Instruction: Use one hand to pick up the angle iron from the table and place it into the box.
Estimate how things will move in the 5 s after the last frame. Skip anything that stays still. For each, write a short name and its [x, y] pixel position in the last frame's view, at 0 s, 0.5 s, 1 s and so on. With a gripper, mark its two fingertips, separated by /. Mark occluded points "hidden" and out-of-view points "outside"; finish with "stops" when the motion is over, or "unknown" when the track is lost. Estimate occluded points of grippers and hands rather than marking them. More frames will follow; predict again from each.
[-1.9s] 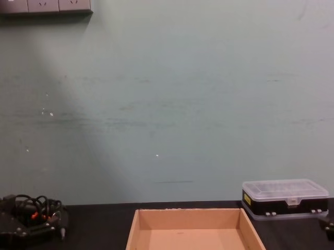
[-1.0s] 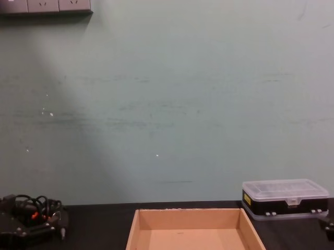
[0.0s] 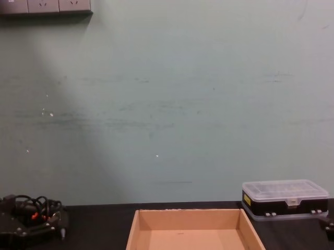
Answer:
robot's right gripper: [323, 223]/outside [318, 187]/outside [315, 151]/outside [306, 200]/[313, 166] outside/[297, 241] outside outside outside outside outside outside

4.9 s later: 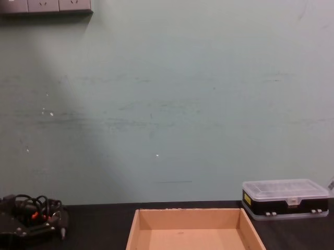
silver angle bracket: hidden hidden hidden [230, 211] [215, 214] [210, 241] [208, 249] stops
robot's right gripper: outside outside outside [228, 190]/[230, 187] [209, 219]/[211, 215] [207, 242]/[209, 236] [208, 225]/[219, 205] [225, 187]/[239, 155] outside/[233, 210] outside outside

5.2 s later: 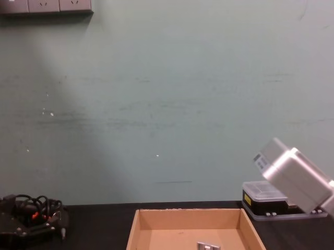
robot's right gripper: outside outside outside outside outside [178, 215]/[187, 200] [168, 217]/[178, 203] [158, 239]/[168, 223] outside/[172, 229] [166, 225]/[188, 193] [194, 198]/[225, 171]

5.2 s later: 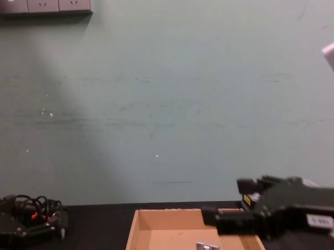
silver angle bracket: hidden hidden hidden hidden hidden hidden hidden hidden [233, 214] [219, 199] [193, 206]
robot's right gripper: [205, 215]/[239, 186] outside/[256, 239] outside outside outside outside outside outside [210, 216]/[227, 205] [208, 191]/[224, 182] [177, 202]/[192, 193]

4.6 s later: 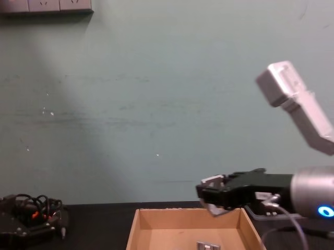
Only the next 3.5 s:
silver angle bracket: [216, 195] [188, 209] [177, 217] [164, 229] stops
robot's right gripper: [201, 192]/[216, 182] [173, 206]/[188, 197] [163, 214]/[177, 205] [157, 220]/[180, 205] [167, 191]/[198, 175] [256, 174]/[292, 162] [296, 200]/outside [295, 197]/[333, 185]

